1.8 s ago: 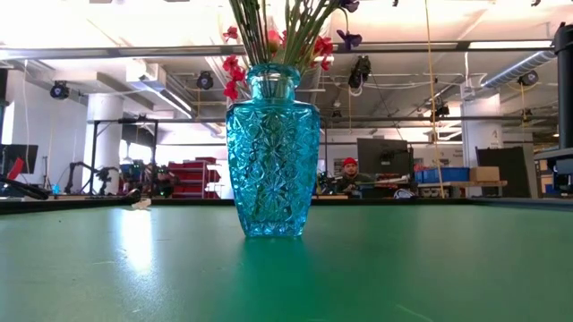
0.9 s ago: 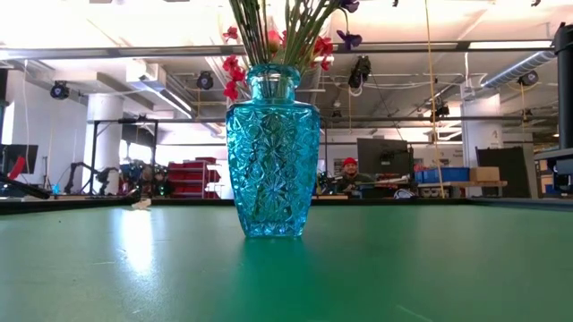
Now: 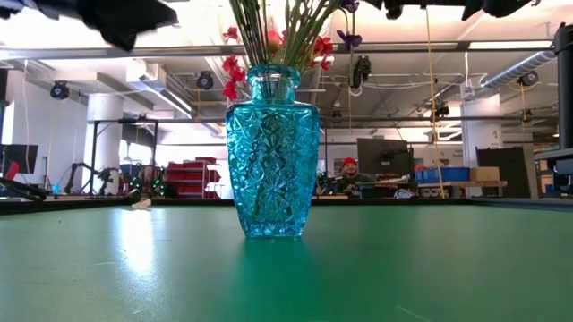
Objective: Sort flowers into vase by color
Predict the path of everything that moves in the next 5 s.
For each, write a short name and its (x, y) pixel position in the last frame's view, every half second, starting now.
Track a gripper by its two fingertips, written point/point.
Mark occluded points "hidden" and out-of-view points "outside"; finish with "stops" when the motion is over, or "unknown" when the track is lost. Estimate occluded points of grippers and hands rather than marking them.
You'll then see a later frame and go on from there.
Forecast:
purple iris flower: (348, 39) (348, 39) (348, 39) (343, 44) (338, 48) (336, 49) (336, 50) (337, 50) (337, 50) (341, 36) (348, 9)
robot's left gripper: (178, 12)/(175, 6) (205, 74)/(204, 71) (217, 99)/(217, 97) (236, 103)/(237, 101) (243, 117)/(244, 115) (257, 138)/(262, 136) (254, 160)/(269, 153) (257, 153)/(277, 148) (264, 150)/(282, 147) (261, 158)/(278, 158) (262, 156)/(279, 157)
robot's right gripper: outside (340, 21)/(340, 22) (329, 39)/(329, 39) (314, 28)/(314, 28) (303, 33)/(303, 33) (302, 36)/(302, 36) (299, 43)/(299, 43) (299, 39)/(300, 39) (295, 34)/(295, 34) stops

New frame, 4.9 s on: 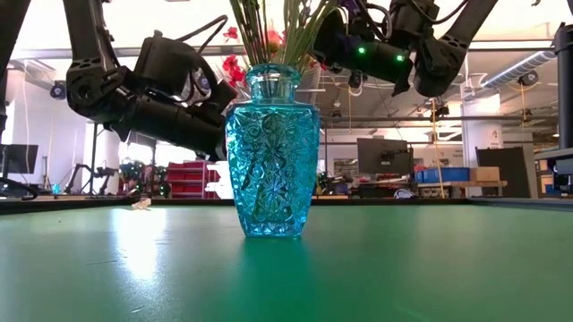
purple iris flower: (348, 9) (348, 9) (348, 23) (349, 38) (351, 39) (351, 39) (352, 37) (363, 30) (376, 22) (389, 13) (389, 13)
robot's left gripper: (262, 156)/(279, 157) (266, 162)/(286, 163) (275, 174)/(293, 176) (275, 177)/(290, 179) (275, 177)/(289, 179) (275, 178)/(289, 180) (275, 178)/(289, 180) (274, 179)/(290, 181) (272, 184)/(289, 187) (272, 185)/(289, 189) (271, 188)/(288, 192)
robot's right gripper: (292, 32)/(292, 32) (290, 35)/(290, 35) (287, 32)/(287, 32) (283, 43)/(283, 44) (281, 51)/(281, 51) (278, 55)/(281, 59) (277, 59)/(280, 64) (295, 57)/(298, 66) (319, 26)/(324, 34) outside/(302, 4) (265, 1)/(274, 10)

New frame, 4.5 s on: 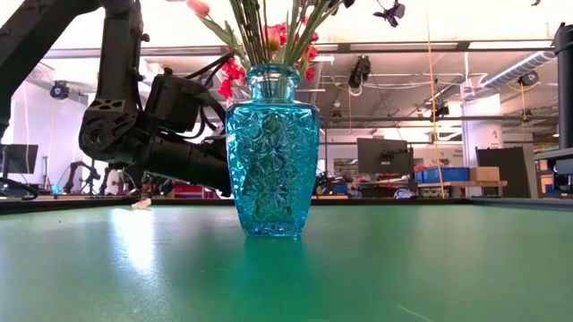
robot's left gripper: (272, 185)/(289, 189) (271, 188)/(288, 192) (271, 187)/(288, 191) (268, 180)/(284, 183) (252, 170)/(267, 171) (245, 165)/(260, 164) (248, 165)/(263, 163) (248, 167)/(263, 164) (253, 164)/(267, 164) (262, 172)/(274, 173) (270, 171)/(281, 171)
robot's right gripper: outside/(302, 4) (265, 1)/(274, 10) outside/(268, 9) outside (341, 21)/(348, 31) (359, 84)/(364, 93) (332, 128)/(340, 137) (299, 165)/(307, 168) (285, 174)/(296, 176) (282, 179)/(292, 180) (275, 177)/(286, 177)

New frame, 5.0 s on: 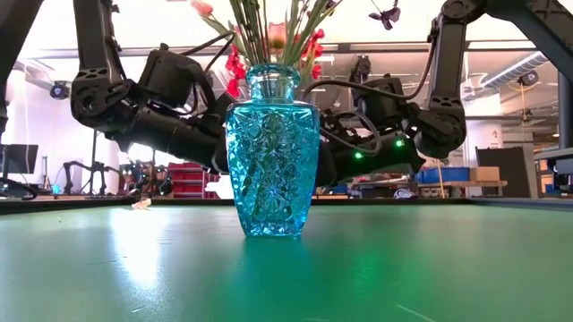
robot's left gripper: (270, 171)/(281, 171) (266, 163)/(277, 160) (234, 93)/(242, 78) (231, 46)/(242, 28) (230, 46)/(244, 29) (232, 54)/(247, 40) (232, 55)/(247, 40) (232, 53)/(246, 38) (232, 45)/(246, 29) (232, 46)/(247, 30) (232, 55)/(247, 41)

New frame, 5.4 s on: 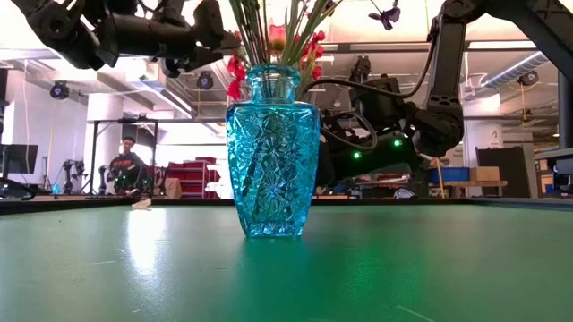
robot's left gripper: (224, 54)/(240, 42) (232, 51)/(243, 43) (240, 43)/(245, 38) (257, 50)/(258, 48) (265, 56)/(267, 55) (262, 50)/(269, 44) (269, 44)/(269, 44) (272, 46)/(272, 46) (268, 59)/(268, 59) (267, 60)/(267, 59) (261, 65)/(269, 57)

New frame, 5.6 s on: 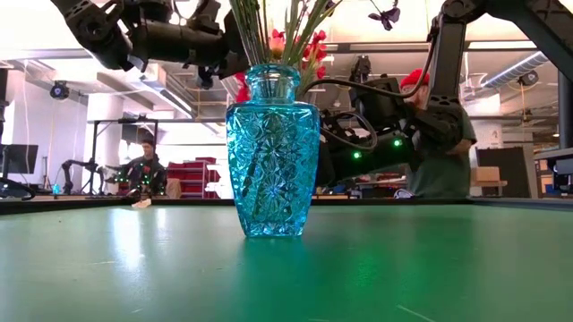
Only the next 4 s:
robot's left gripper: (260, 61)/(271, 52) (253, 70)/(265, 62) (267, 68)/(276, 63) (274, 65)/(274, 65) (280, 64)/(280, 64) (279, 75)/(279, 75) (283, 72)/(283, 72) (279, 68)/(281, 67) (269, 69)/(275, 64)

